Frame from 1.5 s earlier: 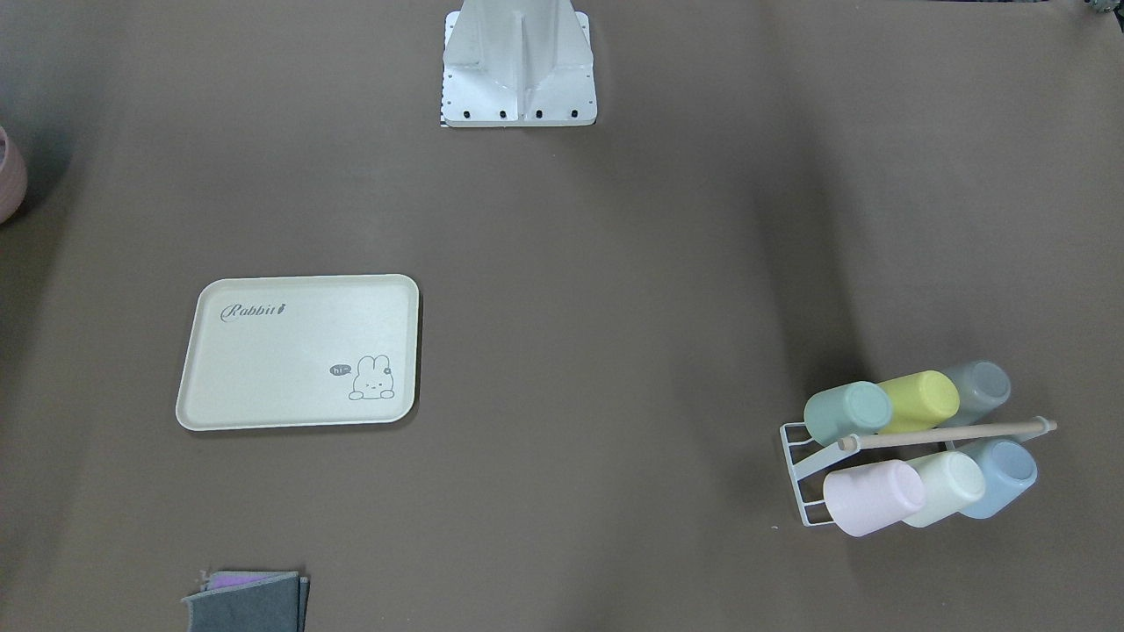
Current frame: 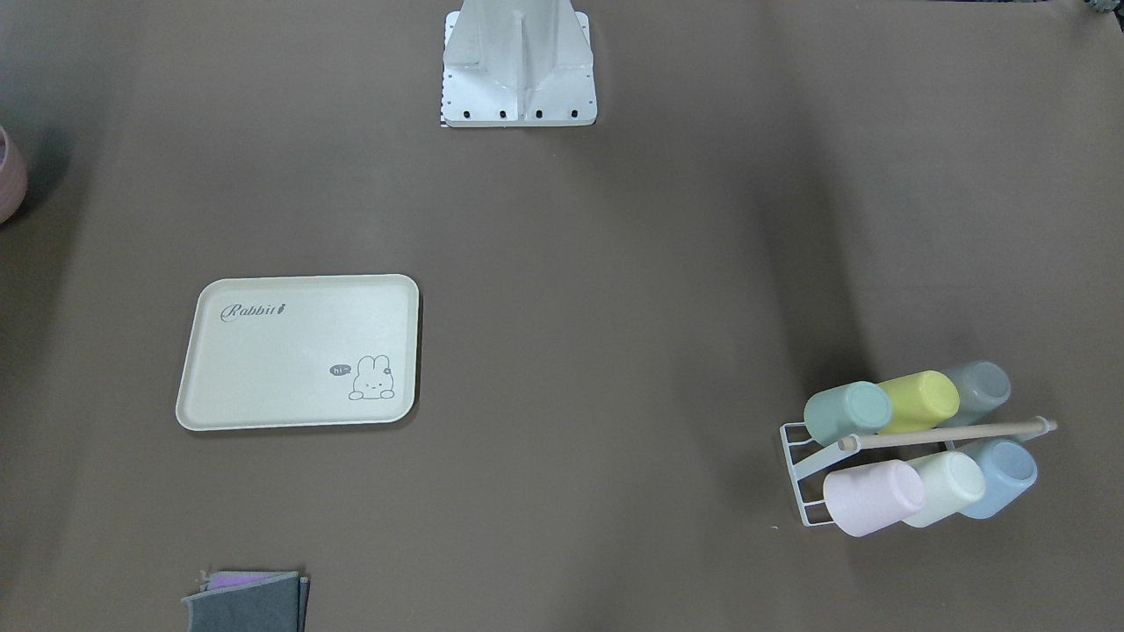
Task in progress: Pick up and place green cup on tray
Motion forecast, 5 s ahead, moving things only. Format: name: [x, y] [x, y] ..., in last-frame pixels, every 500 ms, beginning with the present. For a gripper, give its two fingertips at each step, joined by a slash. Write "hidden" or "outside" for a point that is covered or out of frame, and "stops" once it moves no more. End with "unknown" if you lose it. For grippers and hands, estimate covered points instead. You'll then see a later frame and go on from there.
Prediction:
robot's left gripper: outside outside outside outside outside outside outside outside outside/[1121, 257] [1025, 222]/[947, 225] [934, 240]/[842, 232]
robot's right gripper: outside outside outside outside outside outside [69, 299]/[5, 297] [181, 336]/[125, 335] [216, 363]/[165, 361] [217, 368]/[171, 367] [216, 368]/[197, 368]

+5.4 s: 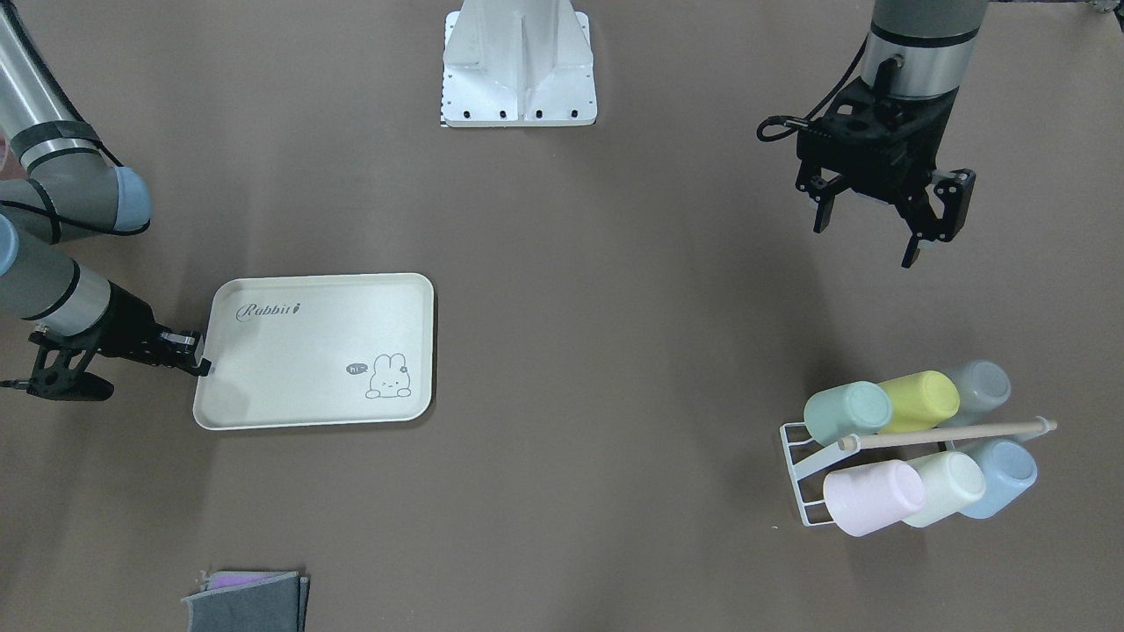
cream rabbit tray: [316, 349] [350, 337] [385, 324] [427, 306] [494, 274] [524, 254] [527, 244] [530, 236] [526, 241] [524, 246] [522, 252]
robot's left gripper: [902, 261]/[822, 230] [842, 284]/[812, 251] [820, 298]/[834, 269] [803, 352]/[844, 325] [819, 377]/[866, 351] [821, 379]/[868, 353] [800, 389]/[852, 362] [796, 393]/[852, 365] [802, 398]/[857, 371] [807, 412]/[861, 384] [821, 424]/[874, 395]
robot's right gripper: [210, 367]/[206, 367] [218, 363]/[216, 363] [247, 350]/[244, 350] [316, 298]/[313, 299] [396, 257]/[394, 257] [436, 240]/[433, 240] [443, 233]/[441, 233] [433, 249]/[430, 250] [428, 257]/[425, 257] [423, 262]/[420, 263] [422, 264]/[419, 264]

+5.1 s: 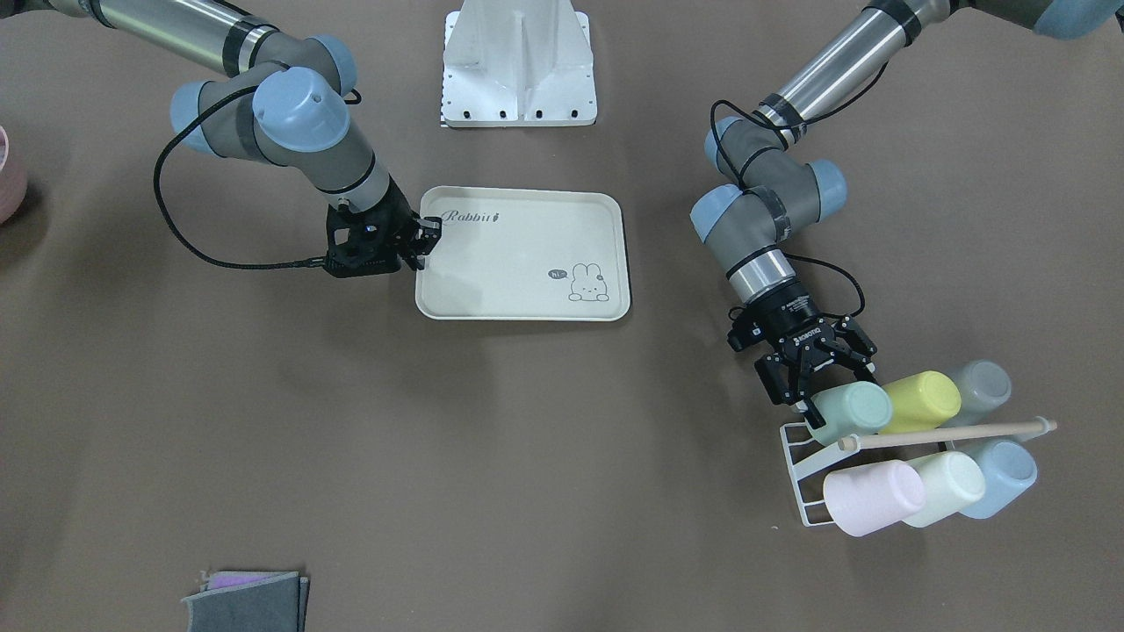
green cup: [846, 413] [850, 413] [856, 411] [869, 408] [882, 404] [872, 373] [858, 338] [744, 349] [639, 319] [551, 281] [528, 251]
robot's left gripper: [821, 425]/[874, 395] [824, 426]/[873, 399] [831, 427]/[871, 405] [839, 425]/[881, 402] [851, 417]/[898, 397] [880, 391]/[927, 376] [837, 340]/[880, 341] [732, 353]/[733, 353] [624, 344]/[598, 318] [562, 300]/[537, 265] [535, 266]/[512, 228]
robot's right gripper: [421, 264]/[419, 265] [424, 267]/[412, 268] [423, 275]/[388, 276] [318, 315]/[250, 324] [72, 331]/outside outside outside outside outside outside outside

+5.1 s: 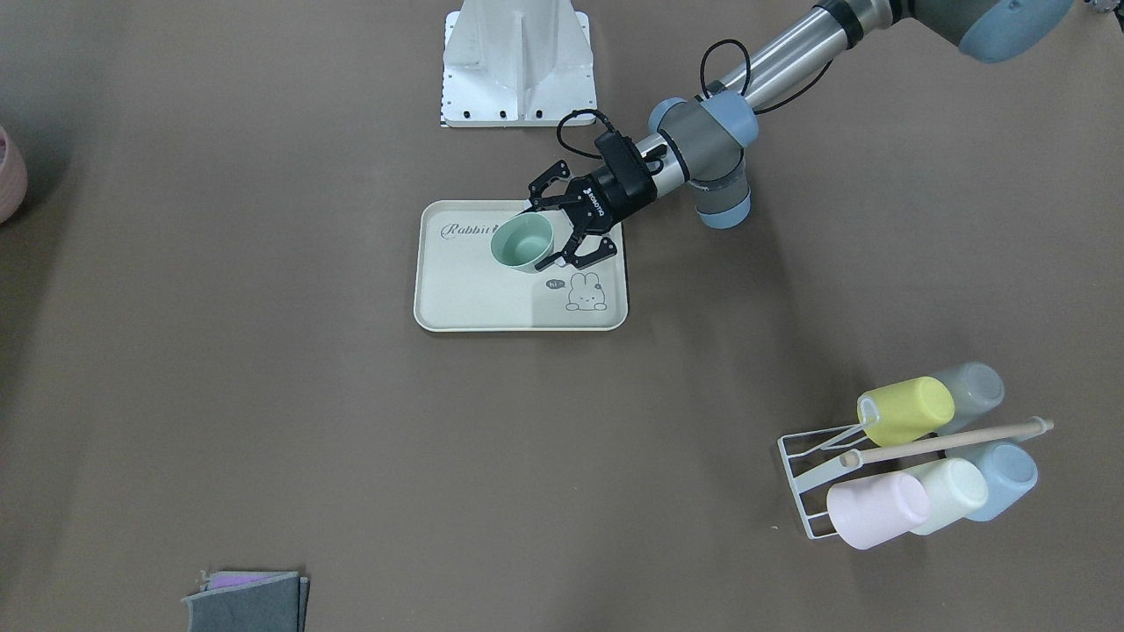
green cup: [523, 244] [524, 250] [525, 255] [524, 260] [518, 260] [515, 262] [516, 268] stops
robot's left gripper: [534, 265]/[512, 226] [535, 270]/[512, 231] [535, 275]/[512, 237] [536, 282]/[513, 245] [531, 285]/[507, 249] [529, 281]/[503, 240] [535, 283]/[505, 238] [538, 284]/[505, 233] [517, 275]/[476, 222] [521, 326]/[461, 280] [752, 448]/[657, 417]

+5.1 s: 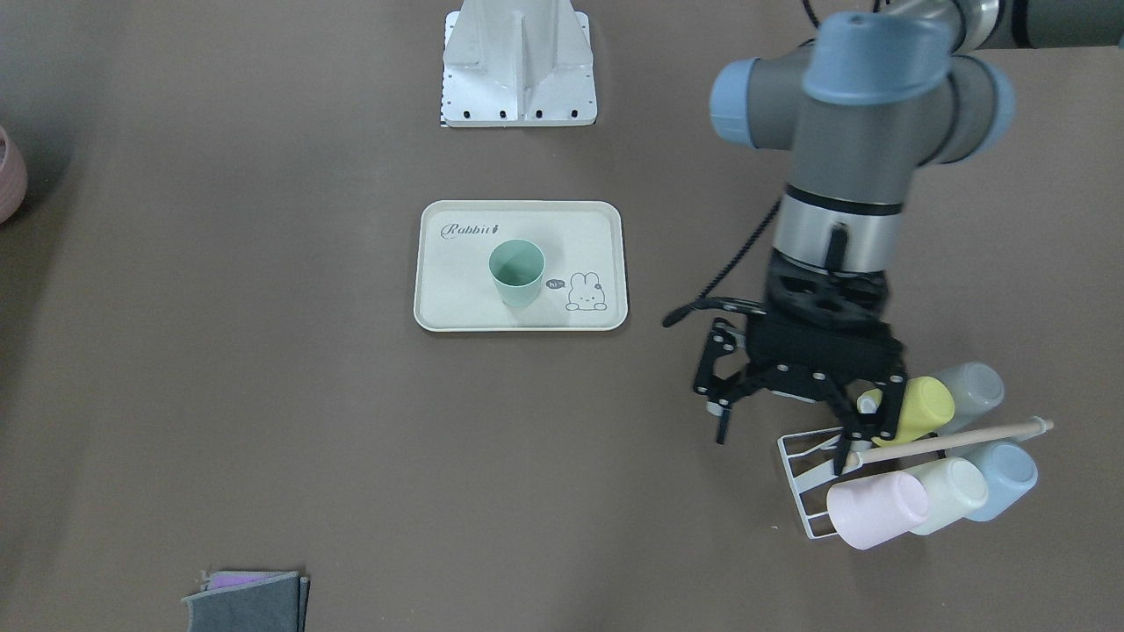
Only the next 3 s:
robot's left gripper: [819, 463]/[717, 434] [1071, 444]/[969, 425] outside/[1120, 358] outside outside outside outside

